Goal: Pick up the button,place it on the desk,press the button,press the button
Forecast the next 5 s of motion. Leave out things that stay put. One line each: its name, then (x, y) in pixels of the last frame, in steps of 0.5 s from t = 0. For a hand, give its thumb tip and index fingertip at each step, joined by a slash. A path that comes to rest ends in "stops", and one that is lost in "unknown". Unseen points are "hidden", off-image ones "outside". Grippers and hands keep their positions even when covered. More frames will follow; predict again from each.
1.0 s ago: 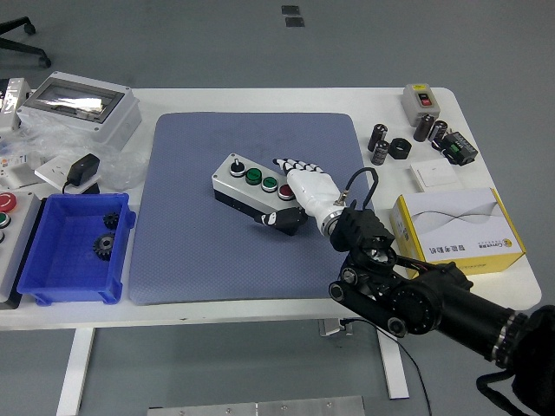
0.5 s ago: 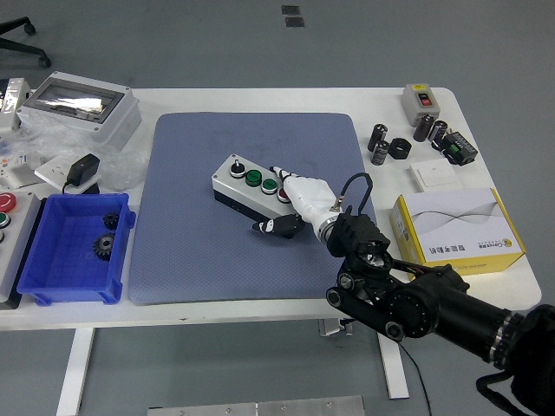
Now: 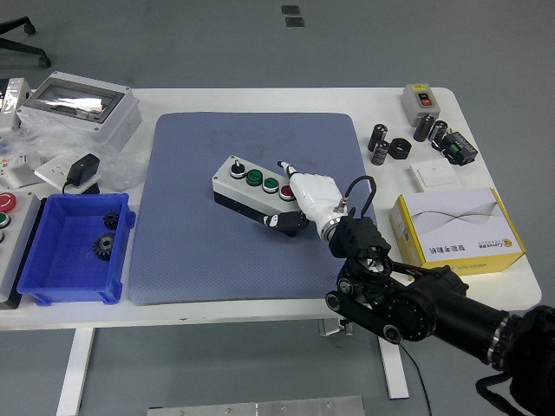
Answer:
grey push-button control box: (258, 195) (258, 196) (252, 190) (245, 196) (248, 236) (259, 231) (256, 234) (258, 233) (258, 233) (258, 229) (263, 226)
five-fingered robot hand: (259, 219)/(279, 164) (260, 220)/(279, 167) (255, 215)/(272, 167) (249, 220)/(261, 170) (259, 256)/(259, 205) (266, 253)/(270, 203) (264, 256)/(268, 205) (267, 255)/(269, 204) (269, 254)/(267, 204) (272, 248)/(263, 197) (282, 245)/(270, 193)

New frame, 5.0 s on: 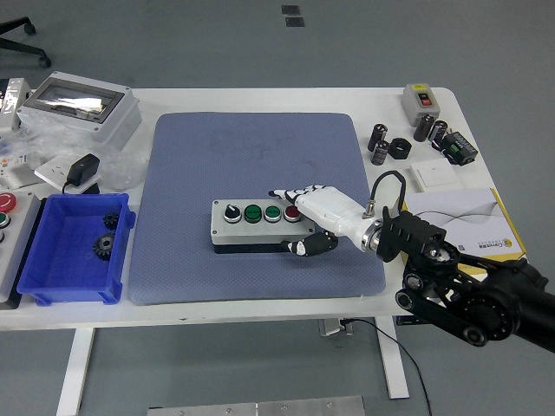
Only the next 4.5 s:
five-fingered robot hand: (282, 245)/(270, 193) (294, 244)/(271, 190) (321, 238)/(299, 184) (325, 230)/(302, 195) (319, 228)/(296, 209) (318, 226)/(295, 207) (323, 201)/(301, 179) (363, 153)/(357, 114) (412, 147)/(410, 113) (432, 152)/(429, 121)

